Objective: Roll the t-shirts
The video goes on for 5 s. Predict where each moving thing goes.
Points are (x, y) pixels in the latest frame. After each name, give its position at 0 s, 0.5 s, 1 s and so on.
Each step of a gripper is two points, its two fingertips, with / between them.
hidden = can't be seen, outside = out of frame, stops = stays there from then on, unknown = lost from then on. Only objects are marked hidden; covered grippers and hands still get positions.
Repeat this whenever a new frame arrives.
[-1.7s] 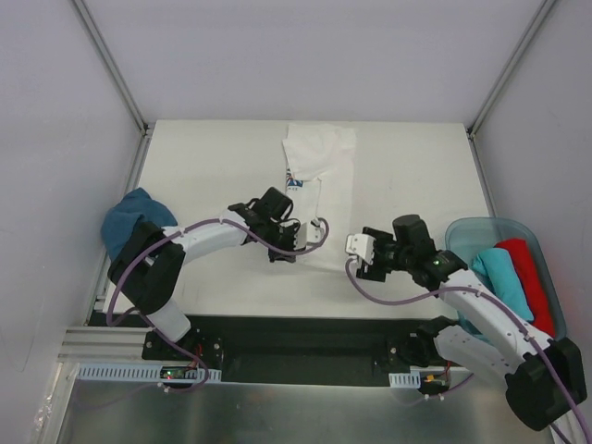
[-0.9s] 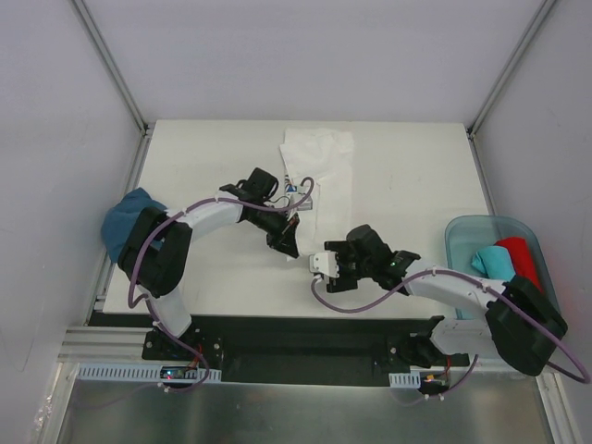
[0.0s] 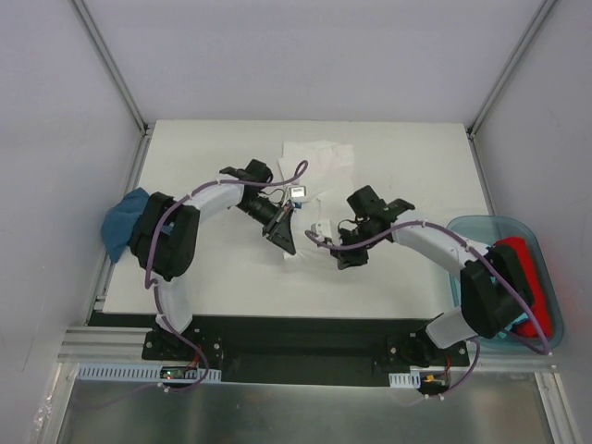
robot's left gripper: (296, 250)/(296, 251) (295, 240)/(296, 240) (288, 240)/(289, 239) (268, 234)/(272, 234) (272, 245)/(274, 263) (300, 239)/(298, 260) (300, 247)/(296, 259) (299, 248)/(299, 250) (306, 248)/(306, 249) (305, 245)/(304, 246) (302, 236)/(302, 237)
robot's right gripper: (339, 267)/(339, 265) (340, 258)/(340, 256) (334, 253)/(333, 252) (333, 246)/(333, 245) (334, 248)/(334, 247) (333, 247)/(333, 246) (333, 246)/(333, 245) (374, 208)/(387, 188) (349, 271)/(349, 239) (339, 268)/(336, 241) (340, 247)/(340, 244)

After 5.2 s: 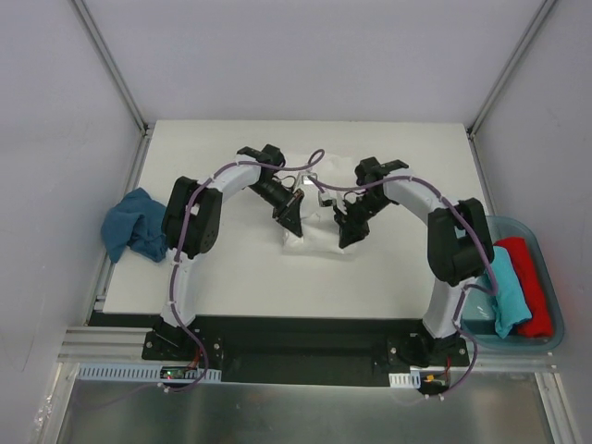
robot's left gripper: (302, 233)/(302, 234) (296, 233)/(296, 233) (287, 233)/(289, 232) (253, 222)/(258, 229) (291, 231)/(288, 252) (298, 232)/(293, 250) (291, 242)/(291, 243) (295, 235)/(294, 237) (298, 239)/(298, 240) (298, 232)/(298, 233) (293, 239)/(293, 239)
robot's right gripper: (341, 247)/(341, 244) (337, 238)/(336, 236) (334, 235)/(334, 234) (336, 233)/(337, 232) (336, 232)/(337, 232) (337, 232)/(337, 231) (363, 201)/(373, 191) (350, 227)/(355, 197) (339, 260)/(336, 229) (333, 252)/(330, 226) (332, 247)/(331, 242)

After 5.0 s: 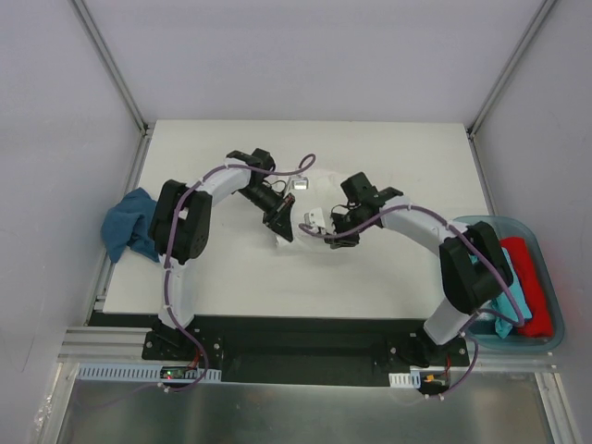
white t-shirt: (314, 211) (317, 219) (320, 220) (322, 219) (323, 220) (324, 219) (328, 219) (327, 229) (320, 235) (317, 236) (314, 237)
robot's left gripper: (293, 238)/(293, 239) (295, 240)/(296, 240) (295, 234)/(296, 233) (272, 215)/(277, 219) (292, 238)/(289, 271) (305, 234)/(299, 257) (308, 240)/(306, 246) (304, 250)/(303, 253) (299, 255)/(299, 257) stops
robot's right gripper: (332, 247)/(331, 241) (338, 252)/(337, 249) (337, 247)/(337, 246) (337, 244)/(338, 245) (338, 245)/(339, 246) (338, 245)/(340, 245) (338, 240)/(342, 244) (393, 204)/(414, 188) (355, 282)/(354, 250) (342, 279)/(337, 247) (336, 264)/(334, 249)

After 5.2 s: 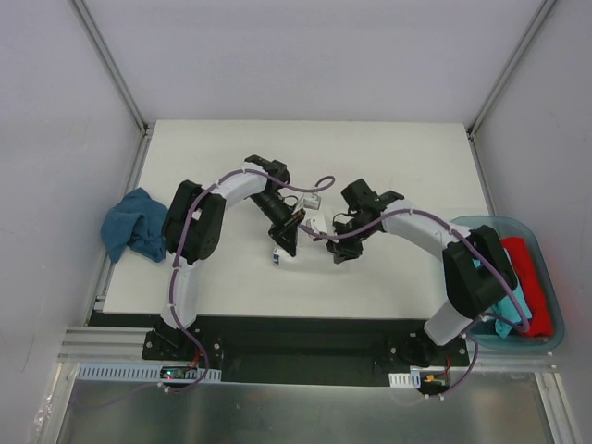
white t-shirt: (313, 237) (310, 243) (305, 248) (297, 251) (293, 249) (294, 248) (295, 248) (299, 246) (306, 246) (302, 252) (296, 255)
robot's left gripper: (295, 253)/(295, 254) (289, 251)/(289, 252) (280, 263)/(281, 263) (263, 260)/(266, 262) (263, 228)/(268, 252) (277, 258)/(273, 282) (278, 261)/(274, 280) (282, 262)/(277, 276) (288, 264)/(284, 277) (287, 268)/(284, 277) (284, 272)/(282, 279)
robot's right gripper: (336, 261)/(334, 255) (334, 255)/(332, 251) (326, 256)/(325, 253) (317, 258)/(317, 257) (314, 259)/(316, 258) (314, 259)/(316, 258) (314, 259)/(316, 257) (320, 246)/(328, 239) (369, 209)/(381, 182) (354, 283)/(347, 255) (339, 278)/(326, 254)

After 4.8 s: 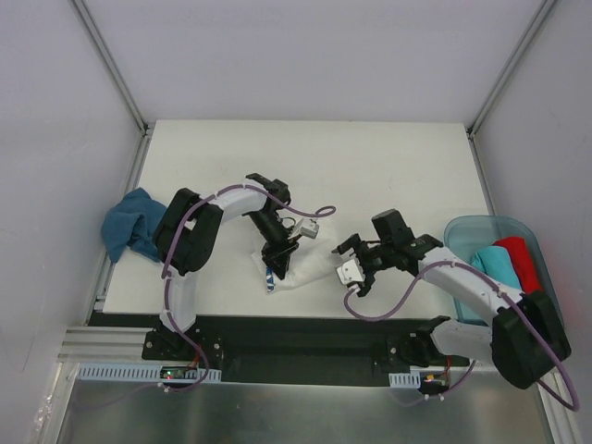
white t-shirt: (298, 255) (292, 256) (287, 256) (296, 252) (306, 255) (309, 256) (311, 255) (314, 261) (311, 259) (312, 258) (317, 258)
robot's left gripper: (285, 272)/(282, 279) (283, 272)/(281, 279) (280, 269)/(279, 276) (259, 221)/(265, 244) (278, 258)/(276, 286) (285, 250)/(282, 275) (291, 249)/(290, 253) (292, 264)/(291, 267) (286, 265)/(286, 267) (278, 253)/(279, 258) (285, 238)/(283, 256)
robot's right gripper: (343, 279)/(332, 253) (337, 277)/(323, 255) (322, 257)/(318, 252) (333, 261)/(331, 257) (334, 267)/(334, 264) (335, 268)/(334, 264) (337, 267)/(336, 264) (347, 269)/(347, 267) (342, 262)/(341, 261) (339, 255)/(340, 255) (343, 255)/(344, 254)

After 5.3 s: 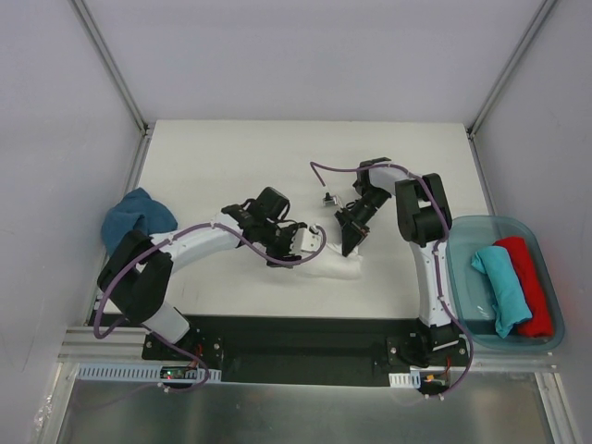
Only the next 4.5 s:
robot's left gripper: (297, 248)/(293, 266) (301, 244)/(298, 263) (295, 247)/(295, 259) (293, 249)/(293, 262) (294, 249)/(295, 262) (293, 249)/(295, 261) (294, 249)/(295, 262) (285, 253)/(287, 265) (268, 223)/(272, 236) (258, 167)/(267, 184)
robot's right gripper: (345, 255)/(346, 255) (347, 258)/(348, 258) (345, 260)/(347, 259) (375, 227)/(388, 209) (347, 293)/(342, 260) (324, 279)/(320, 248) (317, 271)/(314, 240) (312, 260)/(309, 244) (306, 241)/(304, 226) (331, 266)/(328, 256)

